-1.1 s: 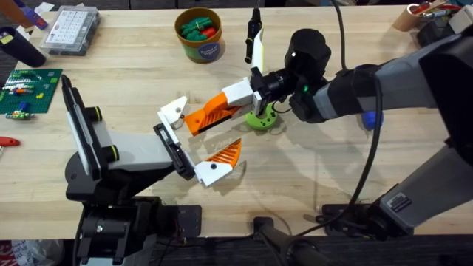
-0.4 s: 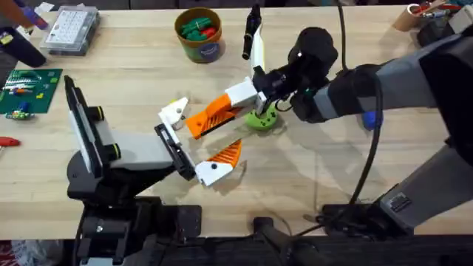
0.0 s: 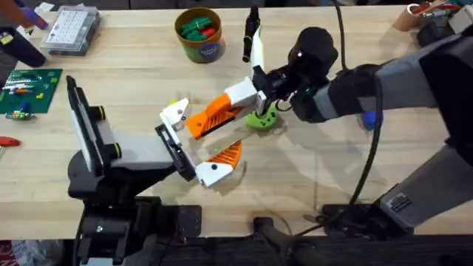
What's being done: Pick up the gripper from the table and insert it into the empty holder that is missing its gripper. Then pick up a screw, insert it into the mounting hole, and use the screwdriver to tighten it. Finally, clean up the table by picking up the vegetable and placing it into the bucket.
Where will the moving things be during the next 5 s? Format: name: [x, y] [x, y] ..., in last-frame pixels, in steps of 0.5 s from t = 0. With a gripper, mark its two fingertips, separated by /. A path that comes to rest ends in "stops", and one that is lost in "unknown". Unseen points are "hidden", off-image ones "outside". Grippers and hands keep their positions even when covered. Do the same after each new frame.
orange gripper finger: [206, 123] [206, 123] [205, 122] [203, 120] [201, 118] [198, 116] stops
robot's right gripper: [209, 116]/[209, 116] [209, 115]/[209, 115] [209, 115]/[209, 115] [208, 114]/[208, 114] [207, 111]/[207, 111] [201, 109]/[201, 109] [195, 110]/[195, 110] [194, 110]/[194, 110] [194, 110]/[194, 110] [185, 103]/[197, 123] [197, 94]/[204, 114]

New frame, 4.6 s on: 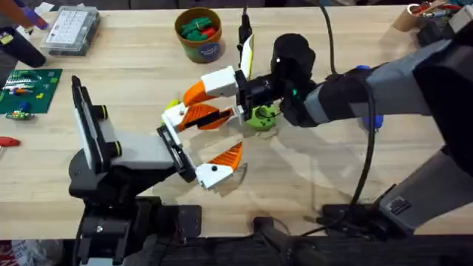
robot's right gripper: [185, 103]/[197, 123] [204, 91]/[210, 112] [210, 101]/[216, 121] [209, 109]/[212, 120] [210, 113]/[210, 113] [207, 112]/[207, 112] [204, 108]/[204, 108] [204, 108]/[204, 108] [193, 100]/[203, 121] [200, 88]/[208, 111] [221, 46]/[225, 65]

